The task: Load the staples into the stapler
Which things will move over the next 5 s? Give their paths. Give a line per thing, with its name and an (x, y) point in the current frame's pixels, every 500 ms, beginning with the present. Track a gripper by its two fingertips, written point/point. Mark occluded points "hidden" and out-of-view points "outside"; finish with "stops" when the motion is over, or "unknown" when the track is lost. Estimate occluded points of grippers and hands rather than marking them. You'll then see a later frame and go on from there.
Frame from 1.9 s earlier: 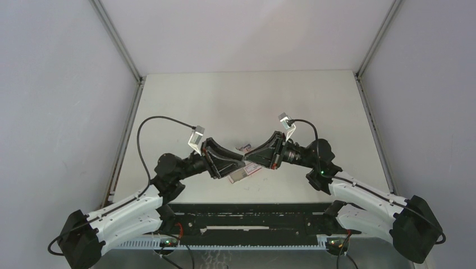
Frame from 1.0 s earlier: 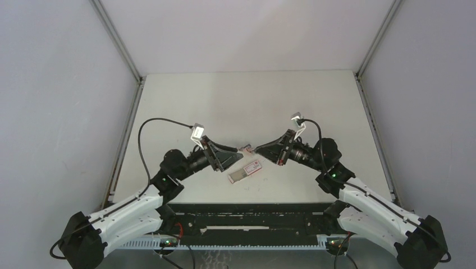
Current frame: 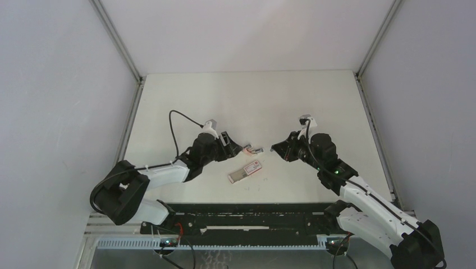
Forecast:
white mini stapler: (243, 148) (242, 149) (236, 152) (230, 156) (242, 171) (251, 182) stops
small strip of staples: (271, 150) (272, 150) (273, 152) (274, 154) (263, 169) (256, 181) hidden hidden hidden hidden hidden
robot's left gripper: (230, 151)/(241, 147) (233, 149)/(239, 147) (230, 148)/(232, 147) (219, 149)/(222, 149) (234, 169)/(236, 171) (244, 172)/(246, 174) (245, 174)/(247, 177) (246, 168)/(251, 173) stops
robot's right gripper: (273, 146)/(274, 146) (273, 146)/(274, 146) (274, 146)/(276, 146) (276, 149)/(277, 148) (262, 171)/(263, 170) (255, 179)/(256, 178) (255, 180)/(256, 179) (255, 182)/(257, 181) stops

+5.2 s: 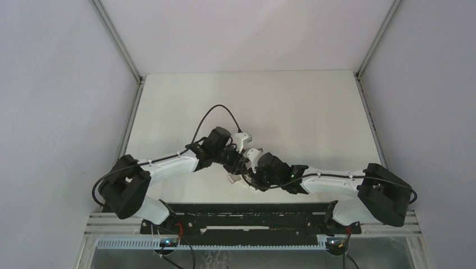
robot's left gripper: (246, 171)/(247, 172) (246, 170)/(248, 172) (246, 169)/(248, 172) (235, 145)/(246, 151) (230, 159)/(239, 159) (235, 169)/(237, 170) (240, 173)/(242, 174) (241, 172)/(244, 174) (233, 166)/(237, 168) stops
robot's right gripper: (252, 183)/(253, 182) (252, 184)/(254, 182) (250, 184)/(255, 178) (259, 164)/(265, 159) (265, 161)/(271, 159) stops

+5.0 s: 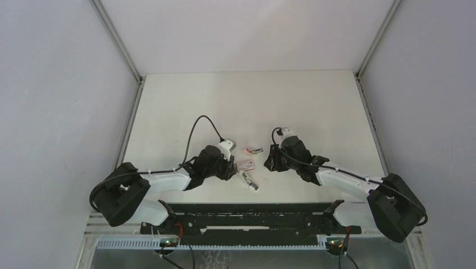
robot's left gripper: (232, 169)/(236, 171) (233, 167)/(237, 169) (233, 166)/(238, 168) (235, 165)/(239, 166) (238, 164)/(238, 164) (237, 162)/(240, 164) (236, 167)/(240, 169) (234, 165)/(239, 167) (217, 155)/(229, 155) (218, 167)/(228, 166) (228, 161)/(236, 160)
robot's right gripper: (265, 163)/(271, 162) (266, 163)/(272, 163) (266, 163)/(272, 163) (266, 164)/(272, 163) (267, 163)/(273, 163) (267, 163)/(273, 162) (267, 162)/(273, 162) (268, 163)/(274, 163) (256, 163)/(263, 161) (241, 155)/(246, 151) (240, 155)/(245, 151)

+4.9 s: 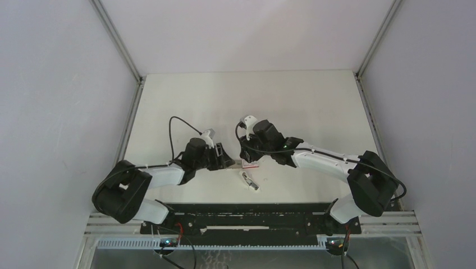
robot's left gripper: (225, 163)/(234, 162) (223, 153)/(231, 151) (209, 147)/(219, 145) (197, 148)/(211, 145) stops
robot's right gripper: (241, 156)/(245, 152) (238, 154)/(241, 151) (235, 160)/(238, 157) (236, 162)/(238, 159) (238, 163)/(241, 159) (239, 164)/(241, 161) (235, 162)/(240, 157) (236, 162)/(240, 160) (237, 165)/(240, 162) stops

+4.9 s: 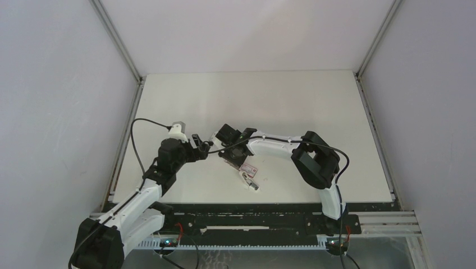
robot's right gripper: (236, 165)/(238, 162) (234, 164)/(236, 161) (236, 165)/(238, 162) (237, 166)/(239, 163) (237, 166)/(239, 162) (238, 165)/(240, 162) (238, 163)/(239, 162) (245, 140)/(247, 139) (289, 161)/(291, 161) (291, 166)/(295, 166) (292, 163)/(295, 164)

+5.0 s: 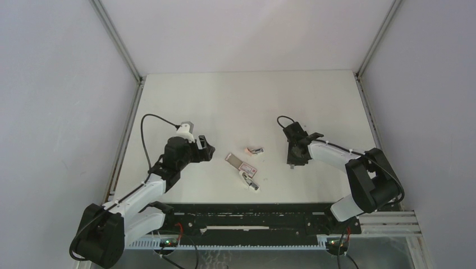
pink mini stapler: (254, 151) (254, 151) (254, 151) (254, 151) (255, 151) (256, 152) (258, 154) (264, 161) (269, 167) stops
small strip of staples: (292, 167) (292, 167) (292, 167) (293, 166) (294, 165) (293, 164) (292, 163) (285, 161) (278, 160) (275, 161) (274, 163)
robot's left gripper: (198, 148)/(214, 148) (198, 148)/(213, 148) (198, 148)/(213, 148) (226, 144)/(239, 152) (244, 141)/(252, 151) (249, 150)/(252, 154) (255, 154)/(257, 157) (264, 164)/(267, 166) (267, 165)/(275, 172) (259, 165)/(269, 172) (260, 165)/(270, 172)
robot's right gripper: (292, 163)/(295, 164) (291, 164)/(294, 164) (291, 164)/(293, 165) (294, 163)/(296, 164) (294, 162)/(295, 162) (294, 161)/(296, 161) (292, 159)/(294, 159) (286, 155)/(288, 156) (278, 155)/(280, 156) (276, 159)/(277, 160) (276, 161)/(277, 161)

